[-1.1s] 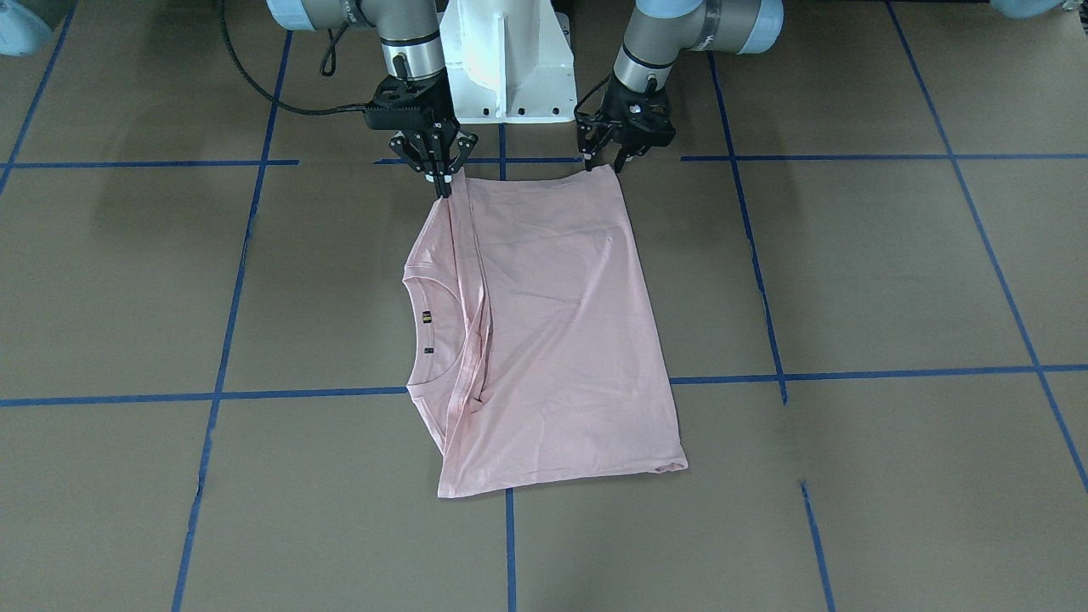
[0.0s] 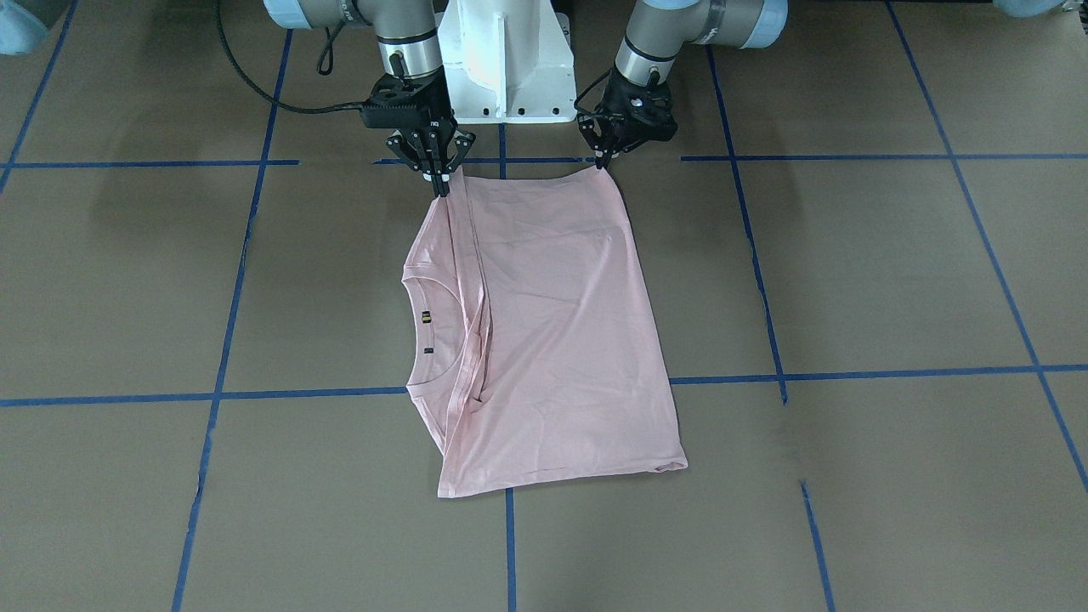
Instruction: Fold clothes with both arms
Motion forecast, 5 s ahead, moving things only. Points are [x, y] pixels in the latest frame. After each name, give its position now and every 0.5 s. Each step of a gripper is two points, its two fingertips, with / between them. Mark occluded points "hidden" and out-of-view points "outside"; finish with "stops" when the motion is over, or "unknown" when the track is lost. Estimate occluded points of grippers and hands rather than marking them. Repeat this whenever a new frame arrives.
pink T-shirt: [542, 333] [518, 267] [504, 234] [506, 259] [507, 279] [508, 290] [510, 301] stops
robot's left gripper: [599, 167]/[599, 167] [593, 102]/[593, 101] [586, 61]/[586, 60] [594, 149]/[594, 149] [608, 236]/[608, 236] [687, 391]/[660, 388] [733, 387]/[664, 373] [823, 341]/[749, 317] [1065, 323]/[978, 290] outside/[1084, 261] outside
robot's right gripper: [444, 194]/[443, 194] [426, 130]/[425, 130] [419, 106]/[417, 106] [428, 160]/[427, 160] [419, 243]/[417, 242] [438, 411]/[398, 406] [410, 445]/[338, 445] [265, 402]/[182, 412] outside outside outside

